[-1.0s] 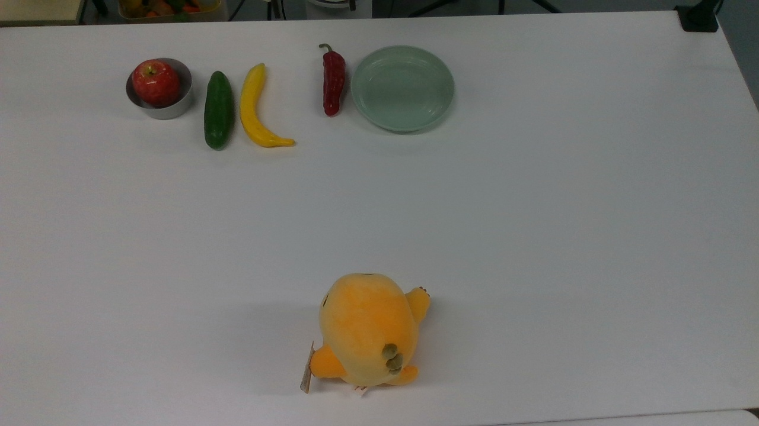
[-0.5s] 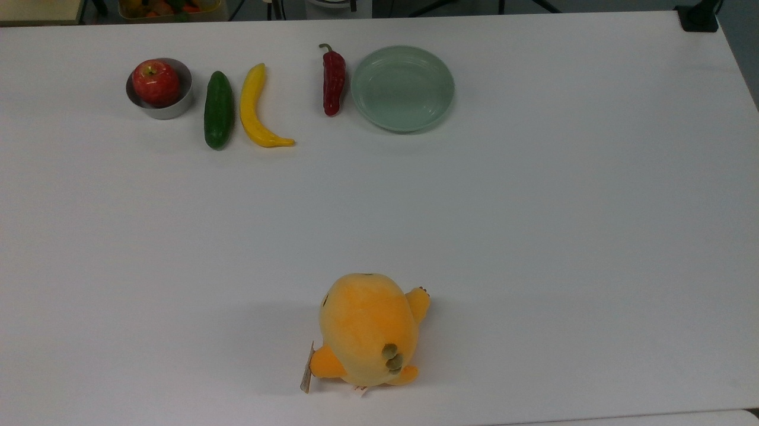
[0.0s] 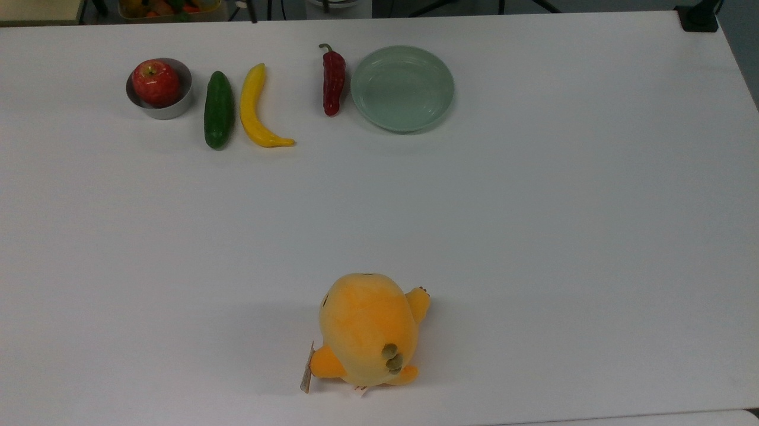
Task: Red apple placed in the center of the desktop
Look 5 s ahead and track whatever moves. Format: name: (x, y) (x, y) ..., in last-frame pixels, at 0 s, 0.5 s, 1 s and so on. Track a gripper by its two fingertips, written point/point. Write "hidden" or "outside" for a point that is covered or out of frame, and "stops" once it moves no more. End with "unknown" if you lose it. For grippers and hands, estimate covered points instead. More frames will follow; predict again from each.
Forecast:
red apple: (155, 83) (155, 83) (155, 83) (155, 83) (155, 83) (156, 83) (152, 75) (159, 42) (218, 36) (287, 118) (325, 187)
gripper: (259, 20)/(323, 12) (165, 21)/(225, 10) (146, 56)/(200, 48) (133, 72)/(183, 64) (132, 89)/(181, 79) (142, 94)/(185, 84) (143, 91)/(182, 82) (139, 54)/(182, 42) (188, 33)/(235, 18) (273, 127)/(321, 120) (306, 196)/(349, 190)

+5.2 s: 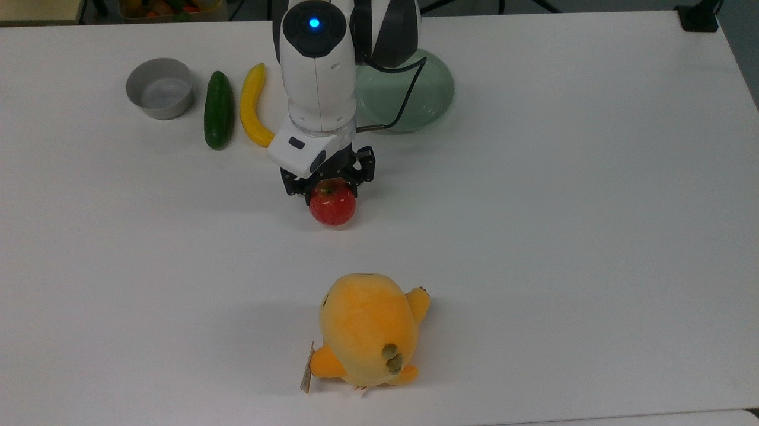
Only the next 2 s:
gripper: (312, 206)/(353, 200) (308, 206)/(358, 199) (304, 203)/(359, 195) (273, 87)/(337, 81) outside

